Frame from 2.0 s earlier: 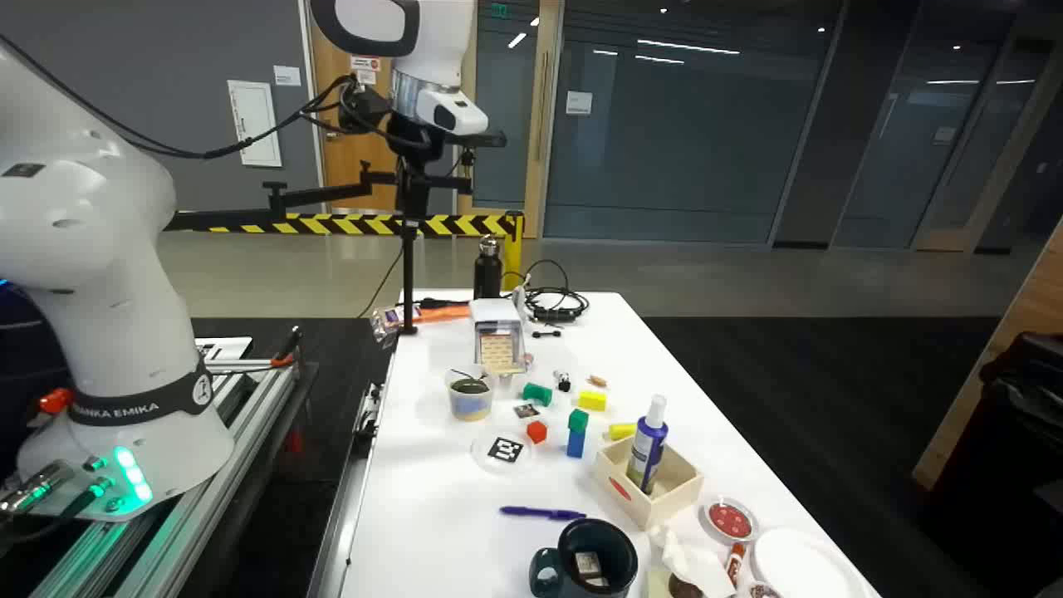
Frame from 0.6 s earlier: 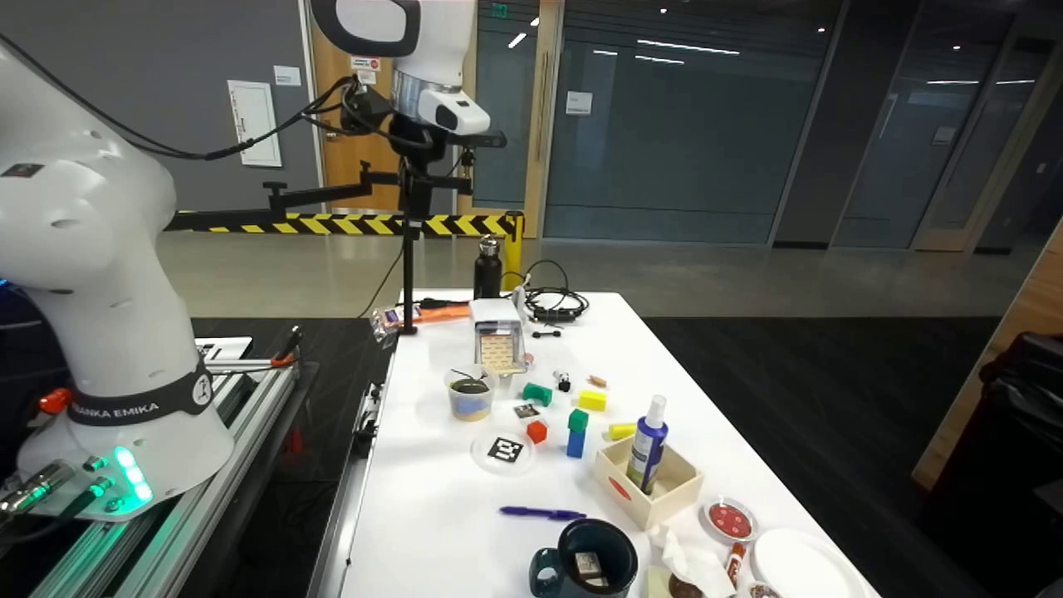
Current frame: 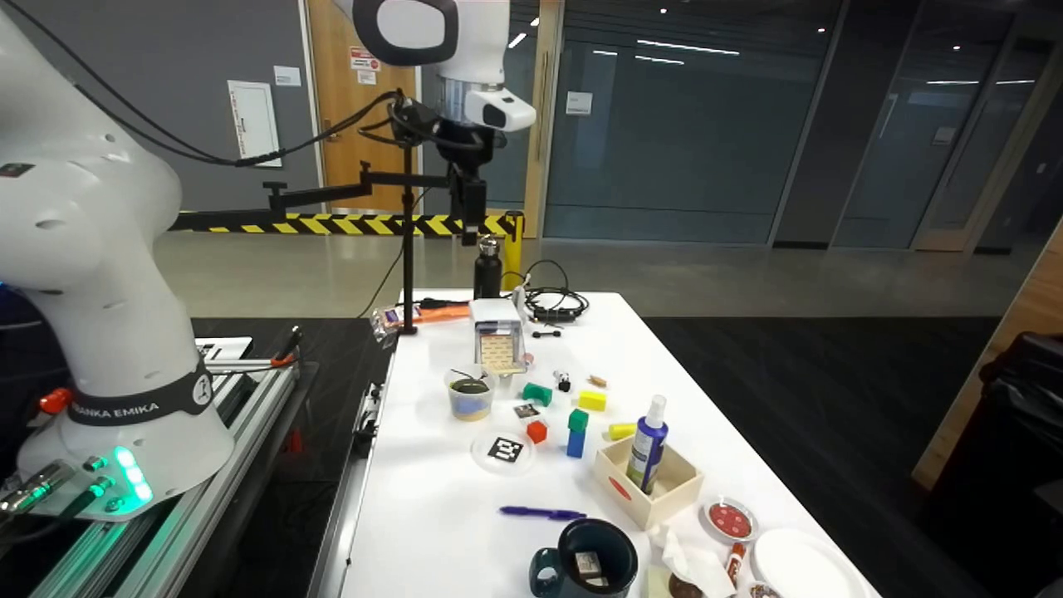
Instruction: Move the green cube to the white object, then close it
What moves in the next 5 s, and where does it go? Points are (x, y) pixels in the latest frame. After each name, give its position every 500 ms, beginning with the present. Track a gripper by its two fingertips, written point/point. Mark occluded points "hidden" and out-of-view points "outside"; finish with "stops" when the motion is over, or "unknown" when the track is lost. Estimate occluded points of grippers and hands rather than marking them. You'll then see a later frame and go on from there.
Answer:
gripper: (470, 245)/(460, 221) (539, 269)/(522, 247) (550, 270)/(534, 248) (598, 299)/(581, 274) (612, 334)/(596, 306) (626, 344)/(609, 315) (612, 386)/(600, 354) (591, 406)/(580, 373) (587, 415)/(576, 383) (598, 428)/(587, 395) (587, 433)/(577, 400)

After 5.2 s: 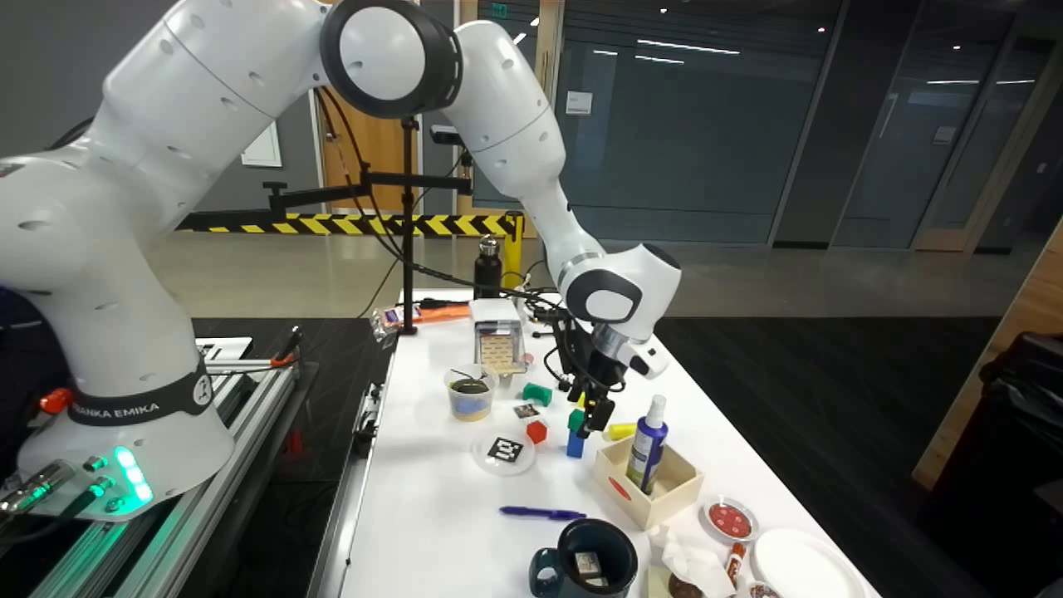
green cube: (578, 420) (577, 420) (577, 419) (576, 417) (576, 392) (560, 353) (531, 343) (520, 344) (527, 345) (535, 345) (531, 354)
gripper: (582, 436)/(573, 404) (580, 438)/(571, 406) (579, 433)/(573, 411) (579, 431)/(574, 415) (580, 403)/(574, 389) (563, 362)/(556, 349) (527, 354)/(521, 337) (523, 357)/(517, 340) (544, 360)/(537, 344) (540, 356)/(532, 341) (536, 366)/(527, 351)

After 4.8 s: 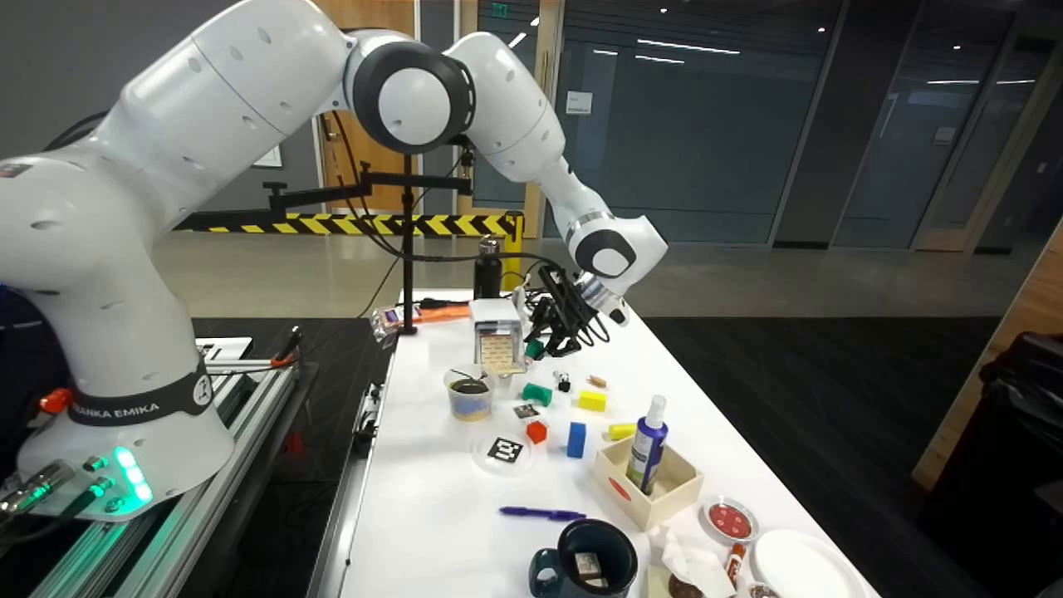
green cube: (535, 349) (526, 360) (517, 360) (511, 358) (505, 359) (505, 359) (505, 359) (505, 359) (504, 358) (506, 357) (517, 353)
gripper: (537, 360)/(529, 345) (529, 372)/(520, 357) (519, 371)/(510, 357) (519, 364)/(509, 351) (523, 365)/(505, 342) (535, 373)/(514, 346) (536, 389)/(516, 360) (527, 383)/(511, 353) (523, 378)/(513, 356) (519, 369)/(517, 365) (539, 362)/(537, 359)

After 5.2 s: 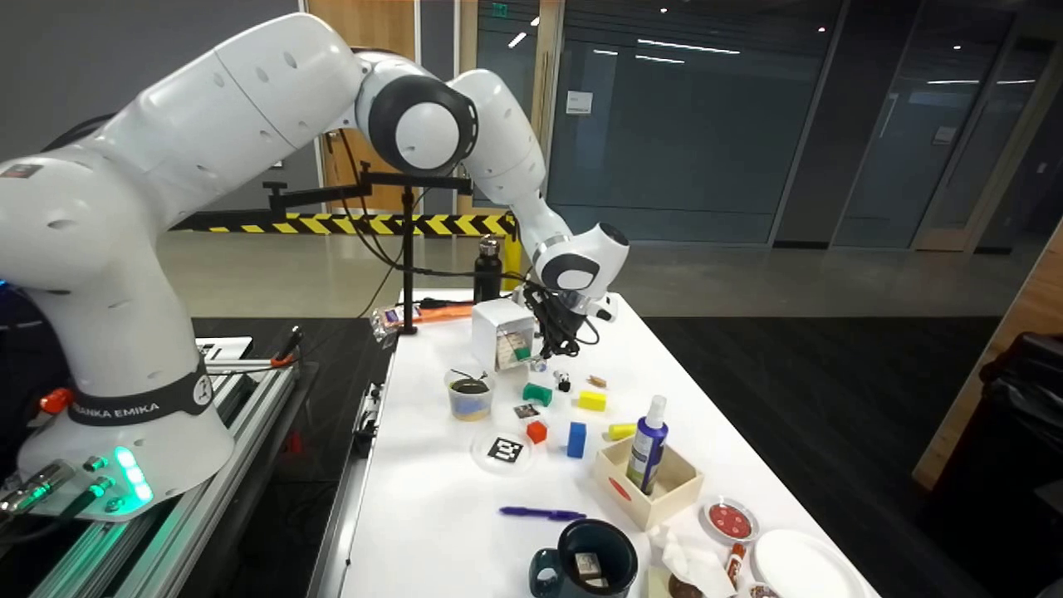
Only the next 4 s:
green cube: (522, 352) (543, 352) hidden hidden hidden hidden hidden hidden hidden
white box with hinged door: (503, 336) (524, 338) (550, 349) stops
small multicoloured ball: (538, 364) (556, 364) (587, 368) (617, 371) (645, 374) hidden hidden hidden hidden
gripper: (546, 359)/(545, 356) (568, 355)/(566, 353) (590, 353)/(588, 352) (595, 355)/(590, 353) (603, 358)/(586, 351) (611, 340)/(590, 329) (604, 331)/(584, 316) (609, 331)/(590, 305) (660, 377)/(642, 344)

